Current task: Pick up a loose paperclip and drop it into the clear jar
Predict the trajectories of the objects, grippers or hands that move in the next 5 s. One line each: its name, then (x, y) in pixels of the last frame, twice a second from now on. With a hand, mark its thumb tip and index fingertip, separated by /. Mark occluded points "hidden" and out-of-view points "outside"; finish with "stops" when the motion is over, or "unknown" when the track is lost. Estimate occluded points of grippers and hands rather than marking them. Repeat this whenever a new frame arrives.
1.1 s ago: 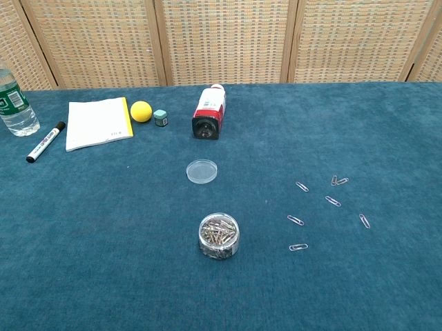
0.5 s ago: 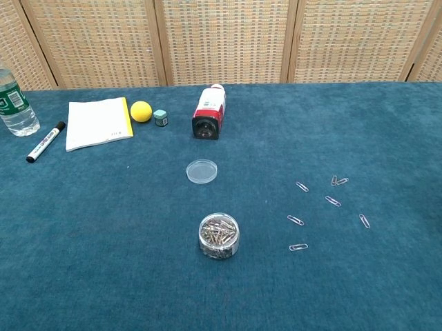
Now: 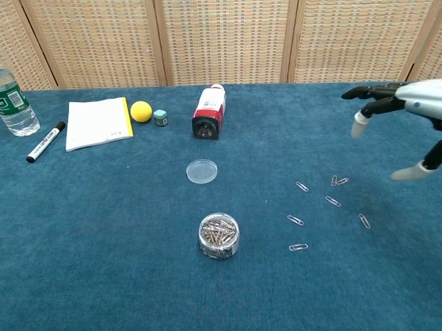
silver robot hand: (392, 177)/(356, 137) (345, 189)/(323, 163) (335, 185)/(321, 186) (337, 194)/(325, 197) (333, 204)/(322, 209) (338, 207)/(323, 195) (337, 207)/(323, 193) (332, 207)/(321, 195) (330, 205)/(321, 197) (329, 208)/(321, 201) (327, 210)/(321, 203)

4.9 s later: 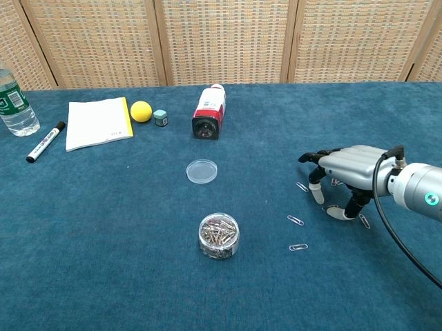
silver paperclip: (330, 208) (329, 203) (328, 200) (307, 187) (264, 189) (222, 199) (209, 214) (212, 221) (215, 229) stops
silver robot hand: (328, 210)/(321, 203) (325, 207)/(323, 205) (326, 203)/(323, 202) (306, 190)/(301, 189) (262, 192)/(257, 192) (221, 202)/(216, 203) (208, 217)/(204, 217) (211, 224)/(207, 223) (218, 234)/(211, 225) (218, 229)/(206, 212) (269, 181)/(240, 141)

